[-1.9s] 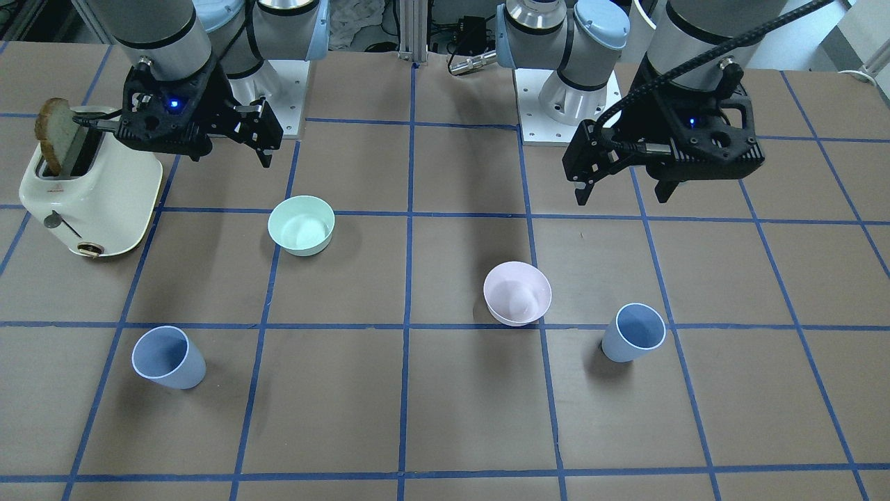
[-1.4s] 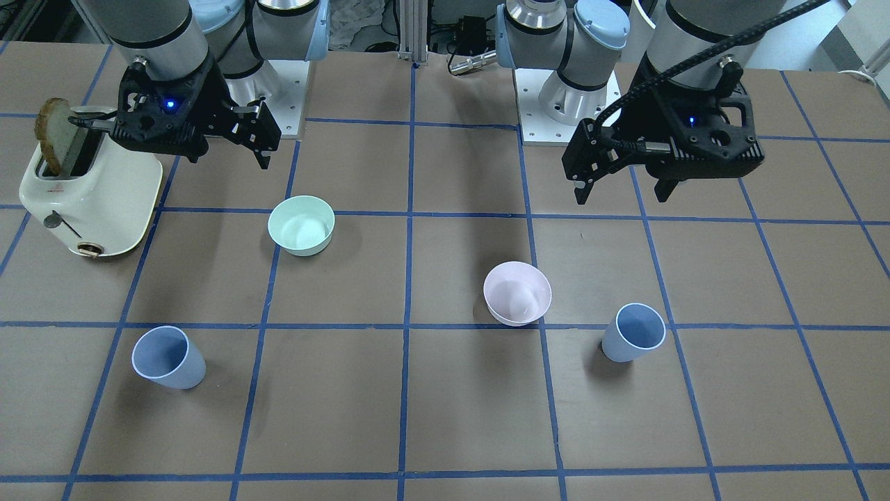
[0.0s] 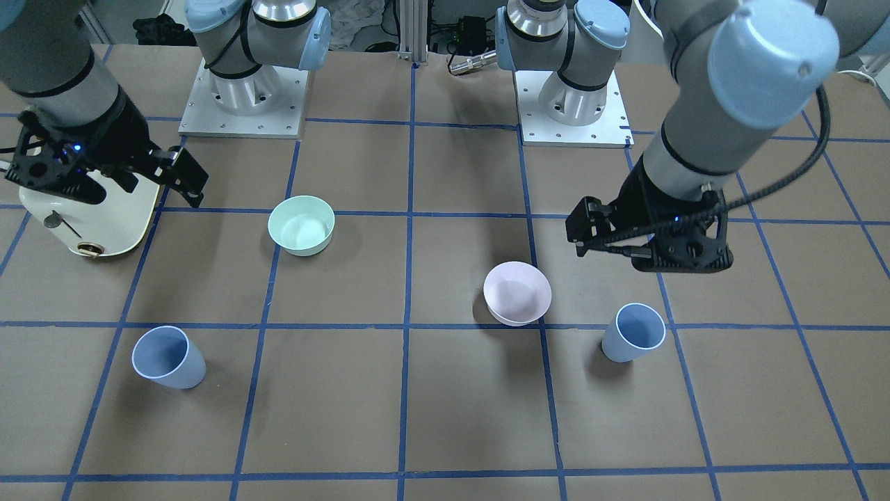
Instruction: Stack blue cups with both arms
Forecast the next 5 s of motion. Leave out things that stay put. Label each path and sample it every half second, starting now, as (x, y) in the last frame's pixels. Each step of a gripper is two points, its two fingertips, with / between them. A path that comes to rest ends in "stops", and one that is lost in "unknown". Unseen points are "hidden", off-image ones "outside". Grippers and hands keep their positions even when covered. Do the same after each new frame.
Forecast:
blue cup: (168, 358) (168, 358) (168, 358) (168, 358) (168, 358) (167, 358) (166, 358) (167, 354) (172, 343) (176, 332) (219, 312)
blue cup: (633, 333) (633, 333) (633, 333) (637, 339) (613, 337) (545, 321) (476, 304) (429, 292) (418, 289) (408, 285) (403, 284)
robot's left gripper: (648, 253)/(582, 251) (644, 315)/(588, 310) (628, 319)/(580, 313) (615, 331)/(603, 330) (622, 336)/(619, 335) (538, 311)/(536, 311) (445, 291)/(443, 291) (405, 293)/(402, 294) (390, 286)/(388, 287) (404, 281)/(376, 289) (486, 270)/(426, 280)
robot's right gripper: (196, 206)/(136, 193) (158, 297)/(92, 291) (151, 335)/(87, 329) (141, 356)/(83, 347) (151, 363)/(95, 354) (157, 367)/(113, 360) (150, 360)/(143, 359) (141, 352)/(139, 351) (141, 347)/(138, 346) (149, 339)/(146, 339) (172, 288)/(169, 288)

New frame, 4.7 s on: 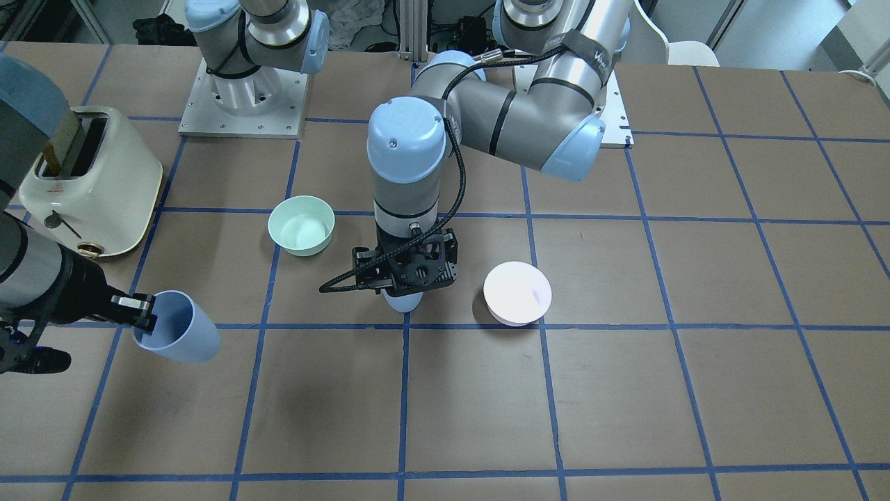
blue cup: (178, 327) (247, 302) (315, 277) (384, 252) (395, 254) (401, 258) stops
robot's left gripper: (429, 278)/(382, 289) (528, 251)/(465, 258) (591, 188)/(523, 189) (608, 167)/(542, 170) (633, 170)/(567, 175) (640, 178)/(573, 184) (628, 184)/(561, 185) (624, 183)/(557, 180) stops
robot's right gripper: (154, 323)/(151, 323) (207, 272)/(204, 272) (314, 244)/(311, 244) (360, 240)/(357, 240) (369, 247)/(366, 247) (380, 249)/(377, 249) (382, 253)/(379, 252) (396, 257)/(351, 254) (356, 257)/(293, 254) (272, 253)/(202, 251) (241, 198)/(170, 197)

